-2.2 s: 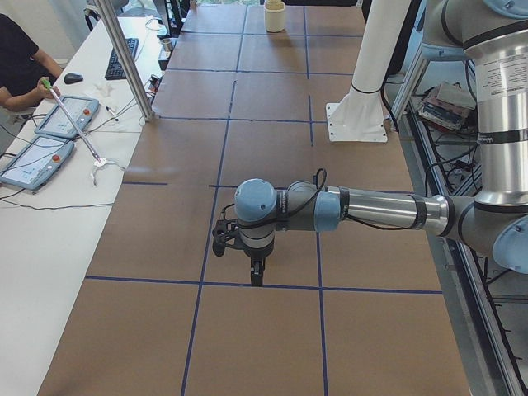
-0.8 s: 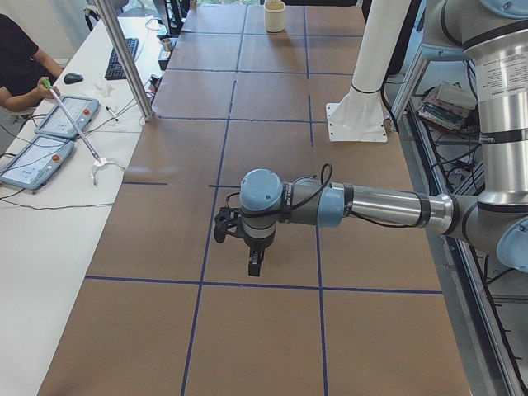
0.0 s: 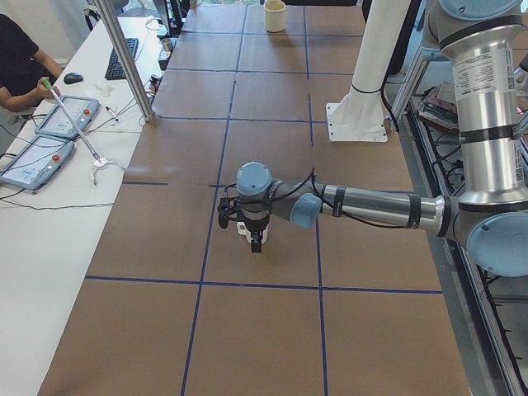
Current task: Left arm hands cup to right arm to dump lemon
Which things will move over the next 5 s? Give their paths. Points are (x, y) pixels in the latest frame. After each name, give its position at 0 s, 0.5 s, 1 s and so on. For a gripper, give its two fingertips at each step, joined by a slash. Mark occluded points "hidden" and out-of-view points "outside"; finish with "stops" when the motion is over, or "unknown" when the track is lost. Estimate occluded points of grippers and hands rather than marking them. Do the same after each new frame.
white mug: (254, 232) (254, 232) (254, 232) (245, 208) (235, 177) (240, 136) (242, 109) (240, 97) (241, 87) (250, 80) (256, 78)
robot's left gripper: (257, 249)/(258, 224) (254, 246)/(256, 223) (257, 246)/(260, 225) (255, 230)/(255, 226) (235, 181)/(235, 180) (241, 134)/(241, 134) (247, 110)/(247, 109) (246, 101)/(245, 100) (246, 88)/(246, 88) (255, 80)/(255, 80) (263, 78)/(263, 78)
robot's right gripper: (285, 4)/(283, 0) (285, 6)/(283, 1) (286, 6)/(283, 2) (286, 6)/(283, 2) (284, 7)/(279, 4) (274, 13)/(267, 9) (260, 35)/(253, 30) (263, 58)/(255, 50) (275, 80)/(267, 70) (277, 88)/(270, 78) (275, 86)/(269, 75)

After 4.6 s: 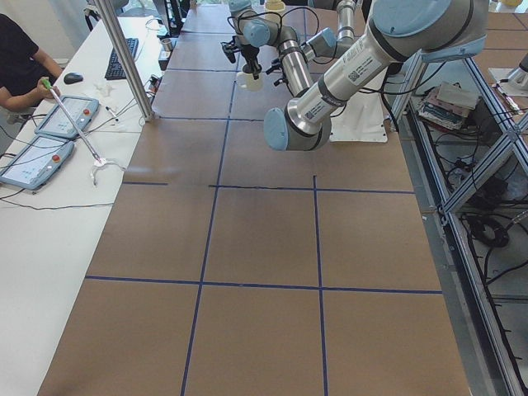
white mug: (251, 79) (257, 78) (262, 77) (264, 76) (264, 75) (265, 74) hidden hidden hidden (272, 6) (273, 4)
robot's left gripper: (257, 80)/(256, 79) (264, 78)/(264, 78) (270, 77)/(269, 77) (272, 77)/(272, 76) (274, 78)/(272, 75) (279, 76)/(272, 64) (272, 79)/(265, 65) (267, 93)/(259, 79) stops
robot's right gripper: (277, 88)/(270, 78) (275, 86)/(269, 75) (275, 88)/(268, 77) (273, 88)/(267, 77) (272, 87)/(267, 77) (272, 89)/(267, 79) (270, 74)/(266, 65) (269, 48)/(266, 41) (273, 28)/(271, 25) (277, 15)/(277, 17) (277, 4)/(278, 12)

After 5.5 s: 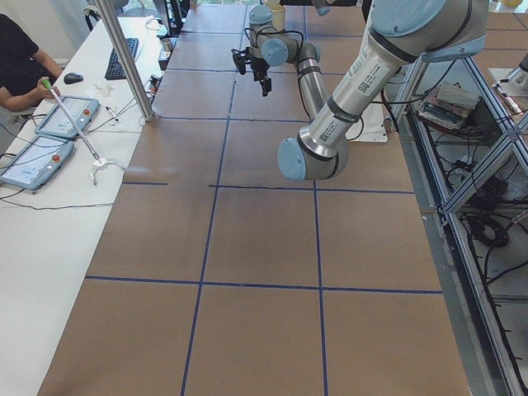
white mug: (273, 3) (273, 3) (273, 3) (273, 3) (273, 3) (272, 3) (270, 5) (260, 12) (250, 19) (242, 29) (251, 59)
robot's right gripper: outside/(277, 8) outside/(278, 8) outside/(281, 5) outside/(282, 2) outside/(282, 1) outside/(281, 1) outside/(273, 5) outside/(261, 9) (244, 4)/(250, 18) (243, 37)/(248, 45) (258, 78)/(258, 75)

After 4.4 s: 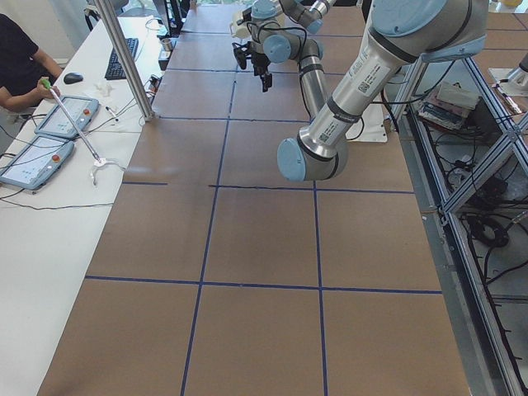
white mug: (241, 26) (250, 55) (258, 83) (258, 83) (258, 84) (257, 83) (257, 82) (257, 81) (257, 79) (259, 76) (260, 72)
robot's left gripper: (265, 92)/(257, 77) (265, 89)/(258, 74) (263, 83)/(254, 68) (258, 79)/(248, 67) (263, 84)/(255, 73) (267, 86)/(259, 77) (266, 87)/(261, 79) (264, 84)/(263, 83) (264, 82)/(264, 81) (266, 76)/(266, 75) (266, 73)/(266, 73)
robot's right gripper: (242, 31)/(248, 41) (256, 74)/(257, 73) (265, 96)/(264, 87) (265, 99)/(264, 89) (264, 98)/(262, 88) (263, 97)/(261, 87) (262, 97)/(260, 87) (262, 96)/(260, 86) (263, 96)/(261, 86) (263, 99)/(261, 89) (263, 101)/(260, 90)

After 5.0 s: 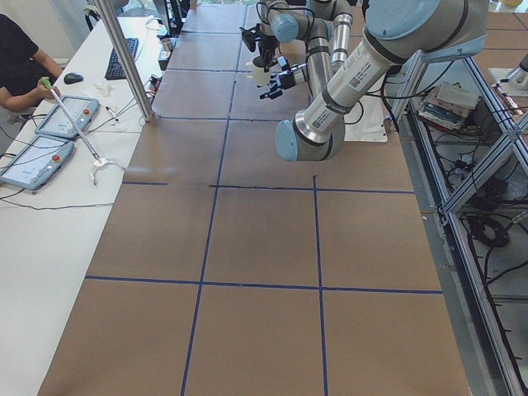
white mug: (260, 72) (250, 102) (245, 146) (247, 188) (253, 216) (251, 218) (248, 220) (248, 221) (248, 221) (248, 221) hidden
robot's left gripper: (266, 73)/(266, 73) (258, 98)/(258, 97) (245, 145)/(245, 145) (248, 198)/(249, 197) (252, 220)/(252, 220) (247, 225)/(247, 224) (249, 226)/(249, 223) (250, 225)/(247, 205) (236, 217)/(235, 192) (226, 246)/(233, 219) (239, 265)/(245, 237)
robot's right gripper: (263, 101)/(261, 90) (255, 94)/(252, 85) (248, 85)/(245, 77) (247, 63)/(244, 56) (250, 45)/(247, 40) (250, 45)/(248, 40) (251, 45)/(249, 40) (251, 43)/(249, 39) (251, 25)/(250, 21) (269, 15)/(267, 9) (287, 14)/(284, 8)

